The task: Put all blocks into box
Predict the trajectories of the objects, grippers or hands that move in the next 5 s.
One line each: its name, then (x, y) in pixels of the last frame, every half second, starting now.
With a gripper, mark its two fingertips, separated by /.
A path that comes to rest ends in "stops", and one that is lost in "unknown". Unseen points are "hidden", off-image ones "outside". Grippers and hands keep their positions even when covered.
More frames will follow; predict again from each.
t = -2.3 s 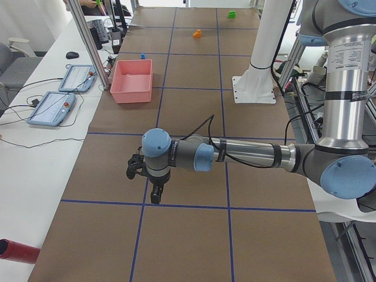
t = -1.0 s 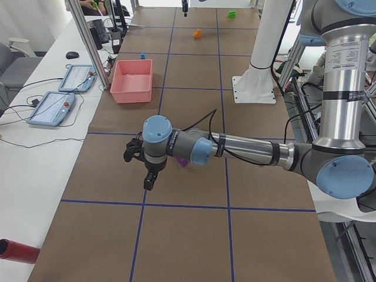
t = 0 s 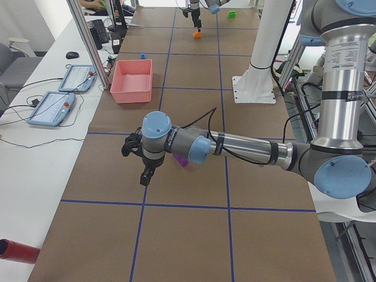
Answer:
orange block: (197, 34) (197, 34) (196, 34) (191, 28) (183, 23) (174, 23) (165, 24) (158, 30) (148, 39) (138, 49) (132, 62)
purple block: (180, 159) (180, 159) (180, 159) (180, 159) (180, 159) (180, 159) (180, 159) (182, 159) (182, 148) (181, 135) (177, 117)
robot's left gripper: (147, 183)/(156, 164) (146, 182)/(156, 164) (146, 181)/(155, 163) (143, 175)/(153, 157) (155, 163)/(167, 149) (170, 160)/(180, 148) (176, 162)/(186, 151) (178, 163)/(186, 155) (182, 158)/(186, 154) (180, 140)/(184, 135) (177, 125)/(180, 120)
robot's right gripper: (200, 32)/(196, 28) (200, 34)/(197, 30) (199, 35)/(198, 33) (195, 29)/(194, 28) (185, 21)/(184, 20) (175, 20)/(174, 19) (167, 25)/(167, 23) (160, 31)/(160, 30) (151, 38)/(151, 36) (142, 51)/(142, 49) (130, 60)/(130, 57)

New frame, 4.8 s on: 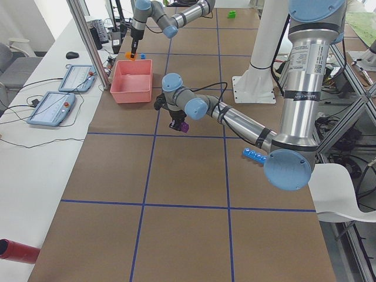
orange block: (130, 56) (134, 76) (136, 83) (136, 83) (136, 83) (135, 82) stops
purple block: (181, 126) (170, 100) (157, 85) (141, 76) (126, 68) (127, 76) (130, 87) stops
small blue block: (143, 56) (143, 56) hidden hidden hidden hidden hidden hidden hidden hidden (137, 50)
robot's left gripper: (179, 130)/(182, 125) (171, 107)/(173, 102) (155, 75)/(157, 70) (136, 69)/(137, 64) (125, 70)/(126, 66) (125, 72)/(127, 68) (125, 74)/(130, 64) (129, 68)/(133, 57) (141, 77)/(146, 66) (158, 100)/(165, 89) (177, 123)/(186, 113)
robot's right gripper: (133, 58)/(133, 55) (128, 60)/(129, 56) (131, 47)/(131, 41) (139, 45)/(137, 38) (145, 50)/(143, 44) (147, 57)/(146, 49) (145, 59)/(144, 51) (144, 60)/(143, 53) (144, 60)/(143, 54) (142, 58)/(142, 55) (136, 43)/(136, 41)

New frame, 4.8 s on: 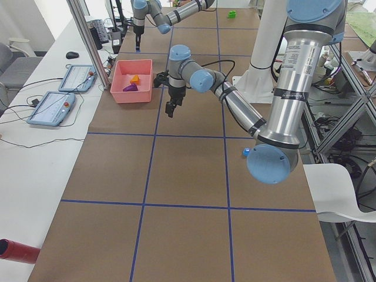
small blue block: (138, 51) (134, 49) (129, 48) (129, 59) (128, 70) (128, 80) stops
long blue block: (255, 156) (255, 156) (255, 156) (255, 156) (255, 156) (255, 156) (255, 156) (255, 156) (254, 154) (254, 144) (241, 130)
robot's left gripper: (171, 117)/(180, 107) (189, 134)/(199, 124) (213, 147)/(220, 136) (227, 150)/(233, 138) (242, 153)/(247, 141) (246, 156)/(251, 144) (249, 158)/(253, 148) (249, 159)/(254, 150) (250, 158)/(253, 153) (251, 148)/(253, 144) (241, 135)/(243, 130)
robot's right gripper: (138, 50)/(138, 47) (130, 37)/(131, 35) (129, 49)/(131, 47) (128, 60)/(130, 57) (126, 60)/(128, 56) (124, 59)/(128, 52) (123, 56)/(127, 50) (126, 48)/(130, 42) (143, 29)/(144, 21) (163, 14)/(162, 6) (177, 18)/(174, 11)

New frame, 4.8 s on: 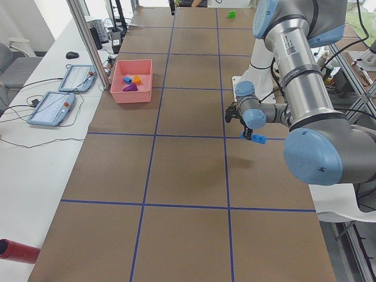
long blue block: (253, 137) (218, 114) (185, 93) (152, 73) (129, 61) (121, 61) (113, 61) (117, 65) (123, 75) (128, 83) (128, 83)
green block: (231, 14) (231, 14) (231, 14) (231, 14) (231, 14) (231, 14) (231, 14) (231, 14) (231, 14) (226, 13) (214, 9)
robot's left gripper: (248, 139)/(250, 134) (216, 118)/(217, 113) (175, 86)/(176, 82) (150, 69)/(150, 65) (121, 62)/(119, 58) (112, 63)/(111, 58) (111, 63)/(110, 59) (115, 68)/(114, 63) (124, 71)/(123, 66) (127, 73)/(125, 62) (128, 72)/(126, 61)
robot's right gripper: (174, 16)/(172, 8) (183, 20)/(180, 14) (193, 19)/(190, 13) (204, 13)/(200, 7) (214, 9)/(210, 4) (225, 13)/(221, 8) (234, 15)/(230, 11) (237, 15)/(234, 11) (236, 16)/(233, 11) (233, 15)/(232, 13) (226, 14)/(224, 12)

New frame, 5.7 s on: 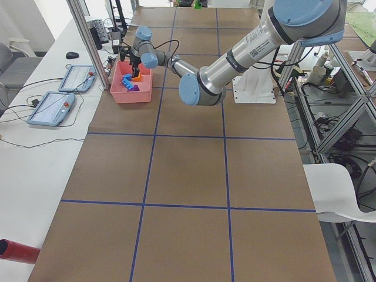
green block: (197, 5) (174, 5) (156, 19) (141, 42) (135, 55) (133, 63) (131, 70) stops
robot's left gripper: (133, 78)/(131, 66) (141, 103)/(141, 91) (152, 131)/(153, 117) (157, 157)/(161, 143) (158, 170)/(164, 155) (159, 179)/(164, 164) (157, 183)/(163, 166) (160, 191)/(167, 174) (166, 203)/(174, 184) stops
robot's right gripper: (199, 6)/(198, 4) (174, 1)/outside (159, 23)/(159, 21) (143, 47)/(144, 45) (135, 58)/(135, 55) (132, 56)/(133, 50) (138, 34)/(138, 27) (157, 19)/(156, 13) (177, 13)/(176, 9) (186, 9)/(186, 5) (189, 5)/(190, 2)

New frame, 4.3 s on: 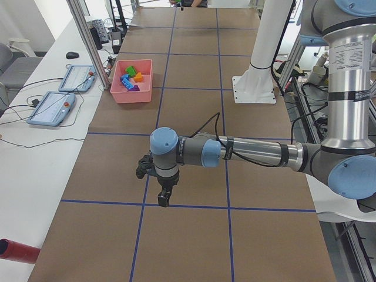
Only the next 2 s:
robot's right gripper: (183, 11)/(183, 6) (189, 6)/(189, 3) stops

